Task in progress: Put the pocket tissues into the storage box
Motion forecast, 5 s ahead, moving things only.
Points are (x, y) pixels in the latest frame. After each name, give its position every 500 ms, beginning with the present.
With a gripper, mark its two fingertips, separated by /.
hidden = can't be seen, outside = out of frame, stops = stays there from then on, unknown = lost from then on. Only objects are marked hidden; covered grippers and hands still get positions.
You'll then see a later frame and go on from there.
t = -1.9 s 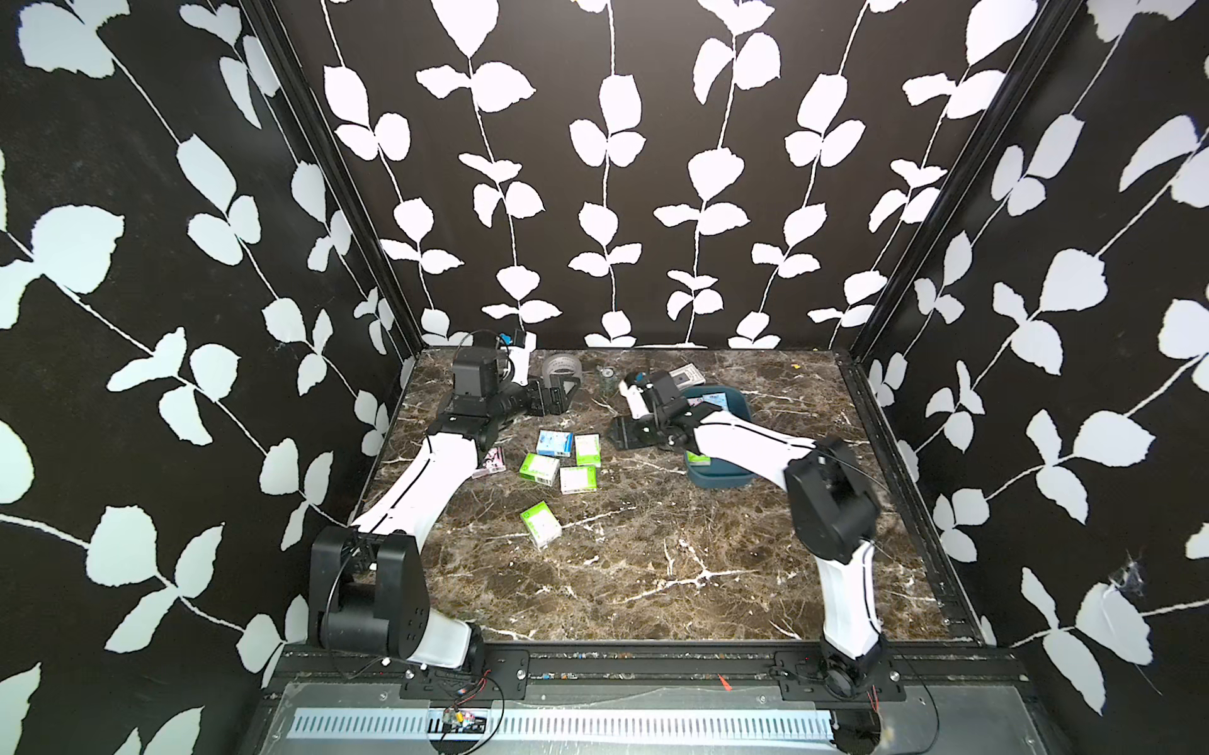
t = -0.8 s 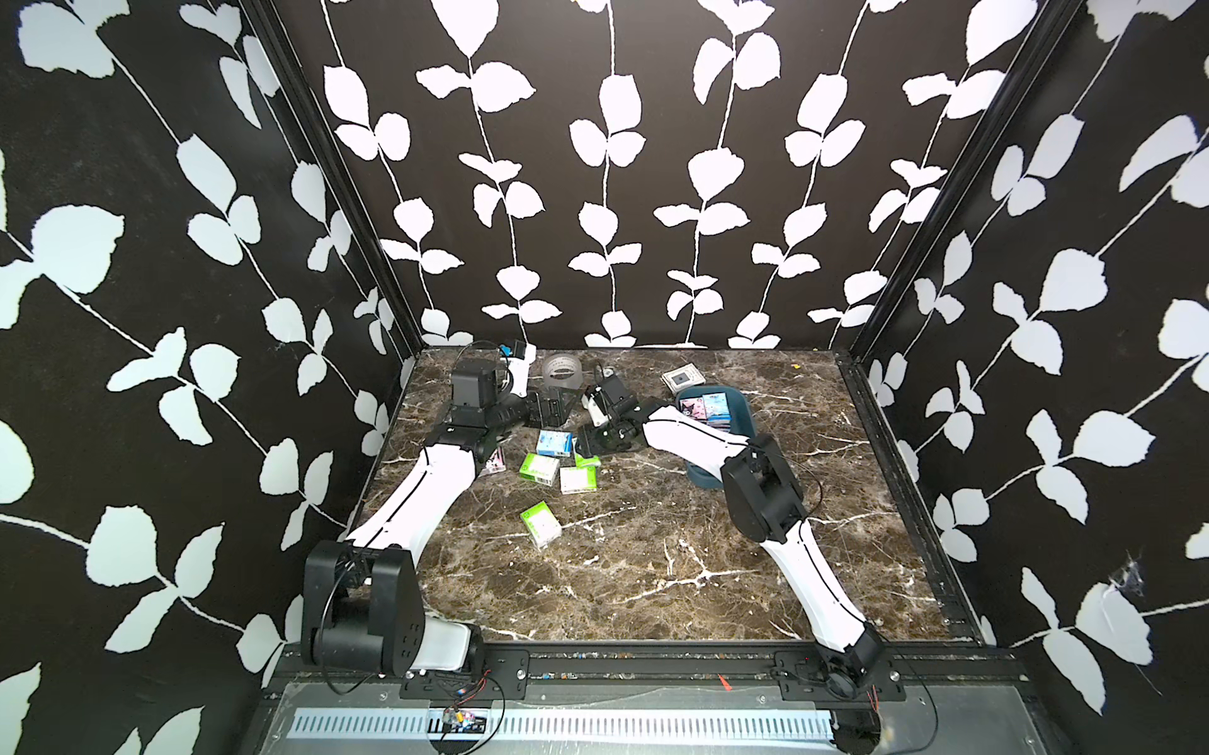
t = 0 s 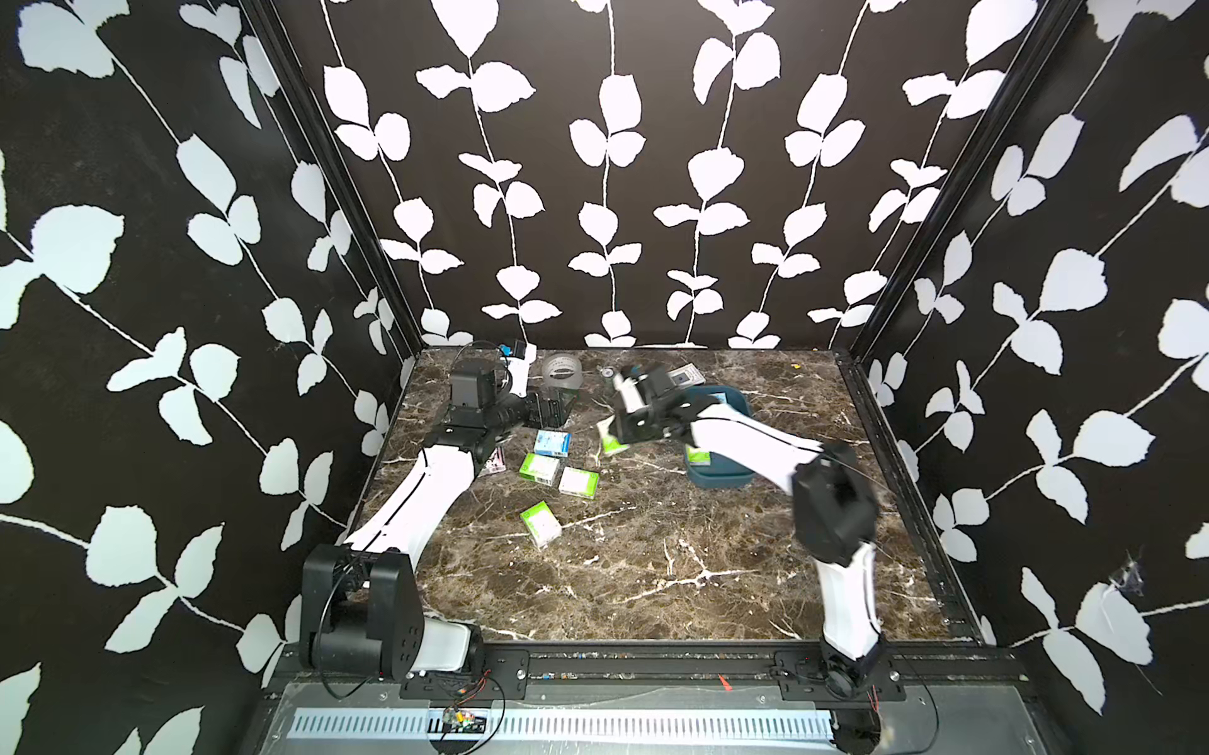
green and white tissue pack: (612, 436) (708, 413) (729, 437) (722, 445) stops
robot's left gripper: (543, 389)/(578, 394) (598, 390)/(629, 397) (628, 404)/(657, 412) stops
robot's right gripper: (612, 429)/(617, 428) (719, 413)/(725, 414) (730, 437)/(735, 437) (721, 444)/(727, 444) (715, 440)/(723, 440) (710, 429)/(724, 431) (711, 431)/(726, 433) (717, 433)/(731, 434) (719, 437)/(729, 438) (712, 435)/(728, 437) (709, 435)/(734, 436)

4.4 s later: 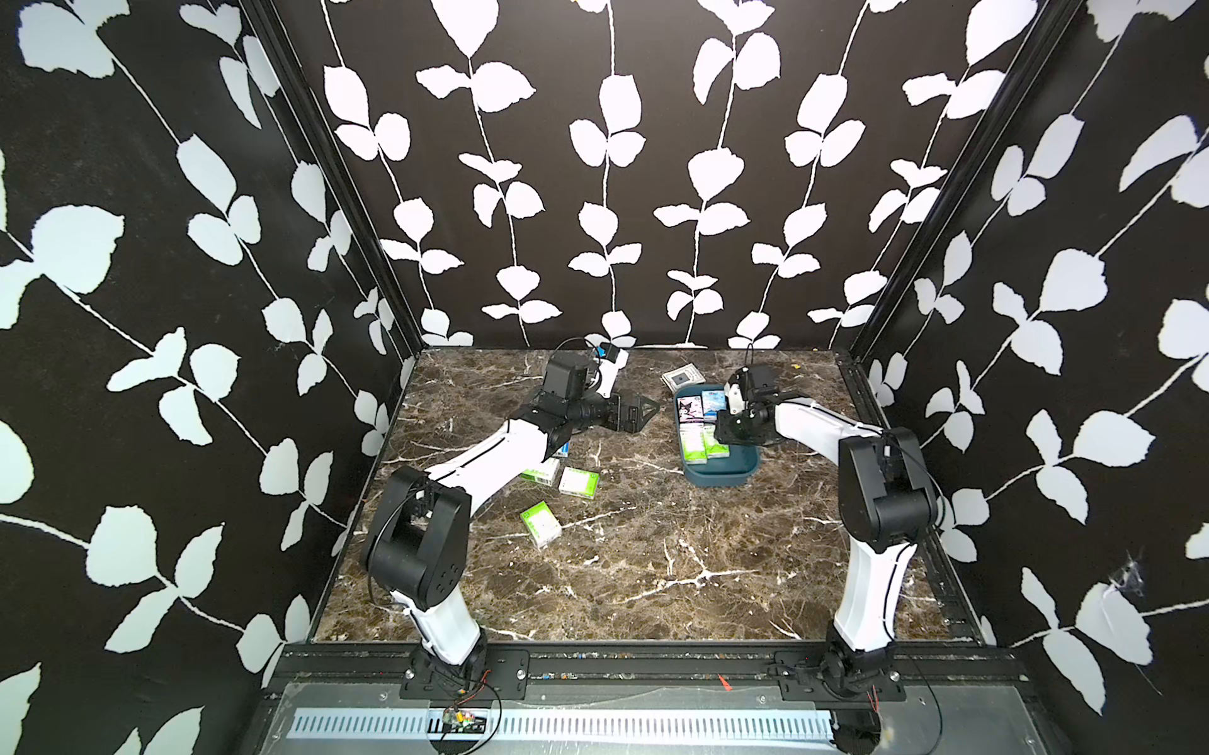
green and white tissue pack: (578, 483) (578, 483) (578, 483) (578, 483) (578, 483) (578, 483) (577, 484) (602, 455) (636, 414) hidden (710, 432)
robot's left gripper: (628, 396)/(659, 407) (628, 396)/(659, 407) (623, 394)/(655, 405) (554, 383)/(590, 387) (520, 396)/(557, 395) (522, 398)/(558, 396) (521, 398)/(557, 397) (521, 398)/(557, 397) (531, 394)/(566, 393) (586, 400)/(619, 405) (587, 398)/(620, 403)
robot's right gripper: (715, 435)/(726, 437) (709, 436)/(732, 438) (710, 416)/(739, 416) (634, 435)/(658, 425) (575, 463)/(594, 449) (566, 479)/(584, 463) (569, 491)/(583, 476) (576, 487)/(583, 479) (626, 418)/(634, 414) (706, 409)/(714, 409) (705, 425)/(712, 425)

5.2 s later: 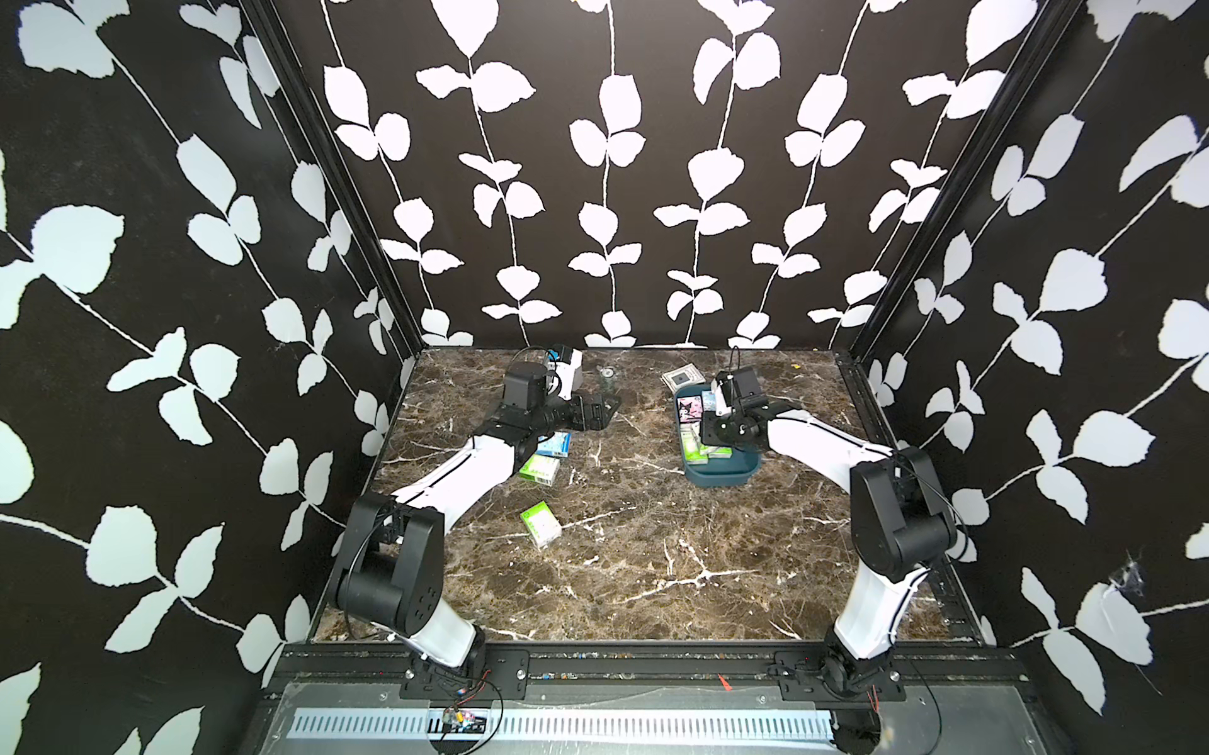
green and white tissue pack: (710, 432) (699, 432) (688, 432) stops
green and white tissue pack: (540, 523) (540, 523) (540, 523) (540, 523) (540, 523) (540, 523) (540, 523) (540, 523) (543, 520) (580, 486) (667, 408)
robot's left gripper: (588, 395)/(621, 400) (587, 395)/(620, 401) (587, 396)/(620, 402) (587, 396)/(620, 401) (571, 396)/(606, 400) (499, 391)/(539, 386) (486, 394)/(525, 386) (448, 407)/(487, 392) (440, 411)/(479, 394) (452, 407)/(488, 391) (533, 395)/(568, 394)
robot's right gripper: (702, 433)/(709, 433) (693, 434)/(701, 435) (676, 436)/(695, 439) (677, 436)/(700, 440) (662, 417)/(690, 414) (569, 484)/(593, 467) (532, 516)/(554, 495) (527, 533)/(547, 507) (538, 529)/(552, 510) (564, 488)/(576, 478) (663, 413)/(677, 411)

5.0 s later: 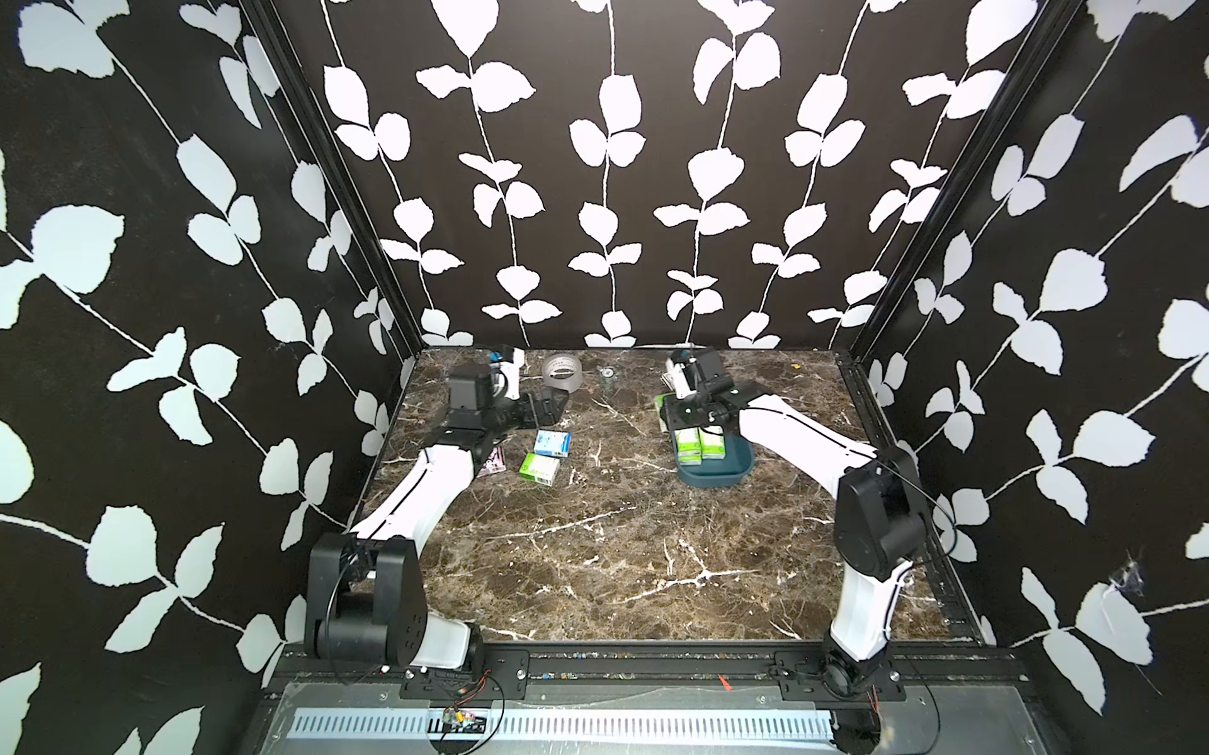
green and white tissue pack: (667, 408) hidden (719, 426) (714, 434) stops
robot's left gripper: (533, 395)/(568, 394) (576, 395)/(610, 399) stops
robot's right gripper: (663, 413)/(677, 411) (715, 415)/(730, 416) (712, 423)/(726, 424) (707, 434)/(722, 435) (701, 432)/(716, 433) (695, 432)/(719, 434) (695, 430)/(720, 431) (707, 420)/(728, 423) (709, 419)/(724, 421) (706, 424)/(718, 427) (699, 425)/(718, 428)

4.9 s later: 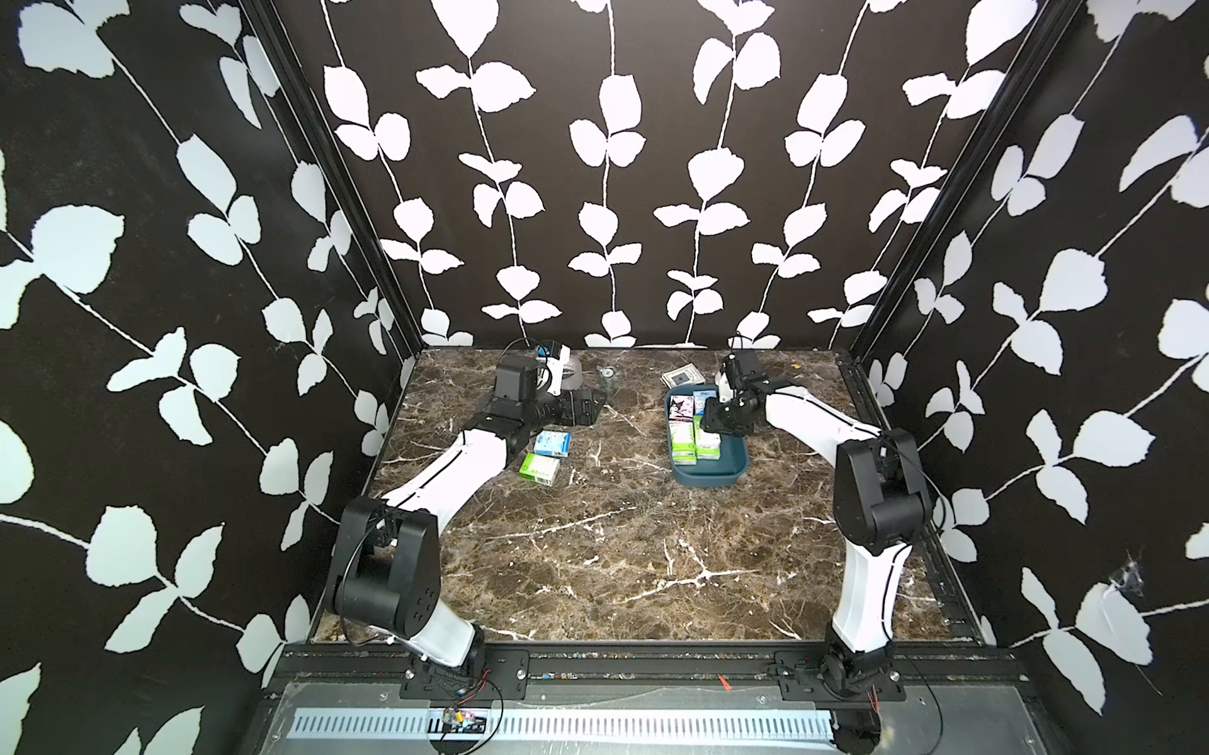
green and white tissue pack: (538, 468) (538, 468) (538, 468) (538, 468) (538, 468) (538, 468) (536, 469) (535, 471) (542, 474) (596, 426) (670, 425)
robot's left gripper: (571, 392)/(607, 396) (561, 394)/(598, 398) (496, 392)/(535, 386) (469, 405)/(508, 393) (472, 407)/(510, 395) (476, 407)/(513, 395) (475, 406)/(512, 395) (473, 404)/(510, 393) (472, 403)/(510, 393) (488, 402)/(525, 394) (509, 399)/(545, 393)
robot's right gripper: (701, 425)/(717, 428) (701, 420)/(723, 423) (627, 418)/(648, 412) (562, 452)/(579, 443) (540, 460)/(557, 450) (540, 464)/(556, 455) (537, 470)/(552, 462) (540, 474)/(549, 468) (547, 471)/(548, 470) (600, 424)/(601, 423) (708, 417)/(709, 416)

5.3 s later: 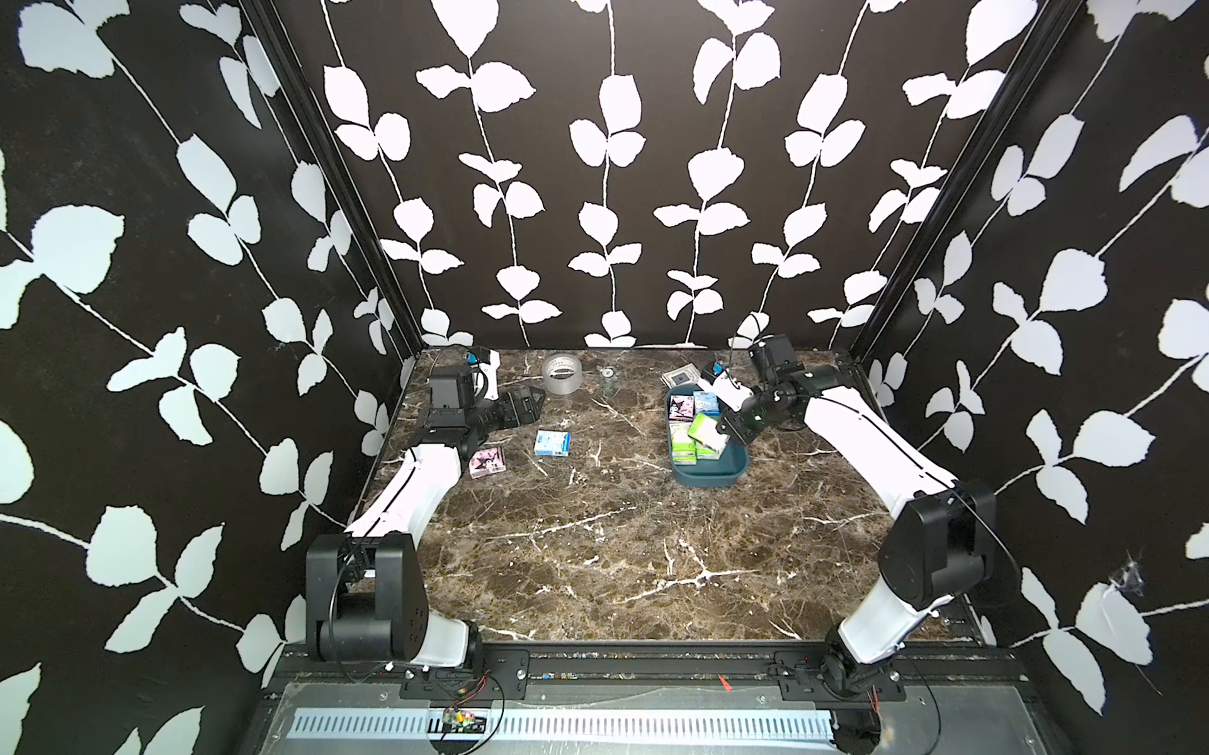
green and white tissue pack: (708, 432) (703, 446) (697, 452) (693, 462) stops
robot's left gripper: (508, 399)/(545, 393) (507, 398)/(544, 393) (507, 398)/(543, 393) (506, 398)/(543, 393) (506, 395)/(543, 390) (506, 395)/(543, 390) (506, 395)/(543, 390) (506, 395)/(543, 390) (494, 397)/(532, 389) (445, 407)/(485, 391) (459, 420)/(494, 402)
robot's right gripper: (720, 429)/(721, 428) (713, 443)/(713, 442) (705, 449)/(706, 448) (700, 460)/(702, 457) (697, 462)/(702, 452) (697, 458)/(701, 452) (688, 473)/(688, 473) (685, 469)/(688, 465) (651, 434)/(661, 423) (576, 448)/(593, 431) (552, 455)/(574, 427)

